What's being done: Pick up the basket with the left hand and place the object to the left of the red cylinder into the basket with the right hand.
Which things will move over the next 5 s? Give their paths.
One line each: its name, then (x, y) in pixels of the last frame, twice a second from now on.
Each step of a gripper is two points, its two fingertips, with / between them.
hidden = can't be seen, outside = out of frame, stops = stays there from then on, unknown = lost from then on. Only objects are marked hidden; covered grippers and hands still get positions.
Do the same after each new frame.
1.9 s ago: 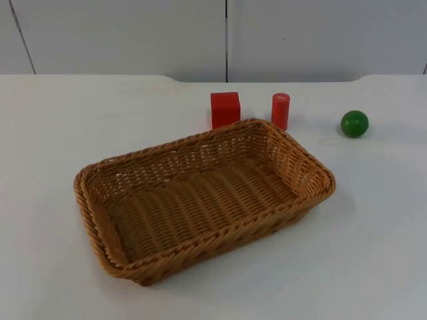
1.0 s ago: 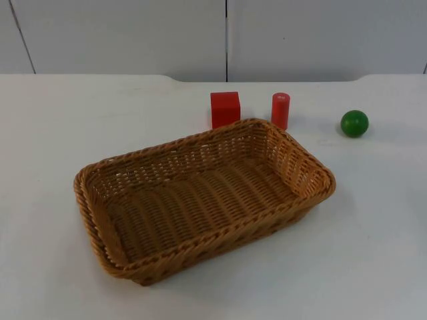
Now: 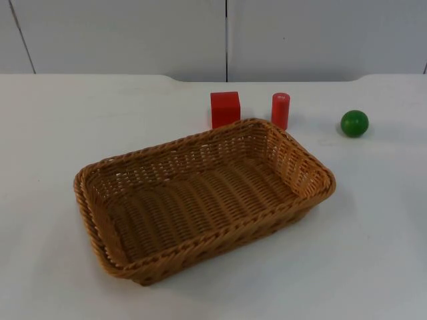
brown wicker basket: (204, 199) (204, 199) (204, 199) (204, 199) (217, 213) (199, 246) (169, 236) (150, 230) (149, 228) stops
robot's left gripper: outside outside/(71, 163) (69, 195)/(135, 176) (84, 234)/(146, 216) (120, 240)/(130, 237) (76, 260)/(85, 258) (33, 268)/(41, 266) (33, 251)/(40, 249) (32, 249)/(39, 246) stops
robot's right gripper: outside outside outside outside outside outside outside outside outside (238, 42)/(293, 32) (202, 82)/(251, 82)

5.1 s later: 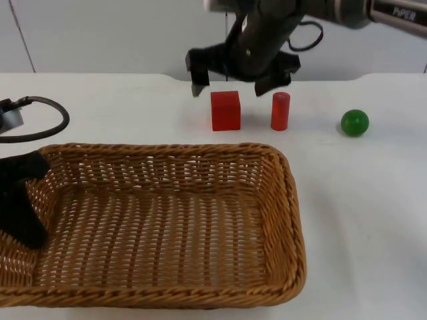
red cube: (225, 111) (225, 111) (225, 111) (227, 111) (228, 111) hidden hidden hidden (346, 0) (294, 97) (218, 221)
robot's right gripper: (203, 92)/(251, 93) (209, 88)/(257, 85) (204, 79)/(252, 77) (206, 108)/(252, 104) (215, 78)/(241, 75) outside outside outside outside (288, 96)/(322, 79) (212, 222)/(240, 197)

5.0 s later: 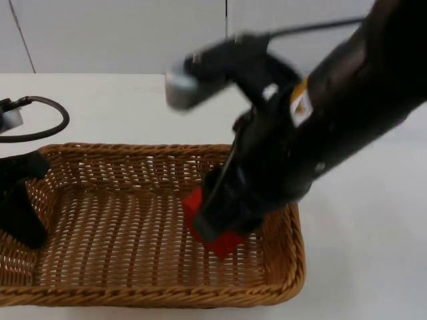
brown wicker basket: (147, 226) (145, 227) (145, 227) (183, 216) (281, 217) (288, 227) stops
red cube: (218, 221) (225, 242) (225, 242) (261, 235) (359, 249) (372, 251) stops
robot's left gripper: (31, 245)/(39, 242) (30, 244)/(38, 242) (30, 244)/(38, 241) (80, 225)/(88, 223) (174, 228)/(181, 227) (169, 248)/(207, 236) (93, 193)/(152, 183) (47, 63)/(116, 55) outside outside outside
robot's right gripper: (212, 222)/(240, 197) (200, 215)/(249, 175) outside outside outside stops

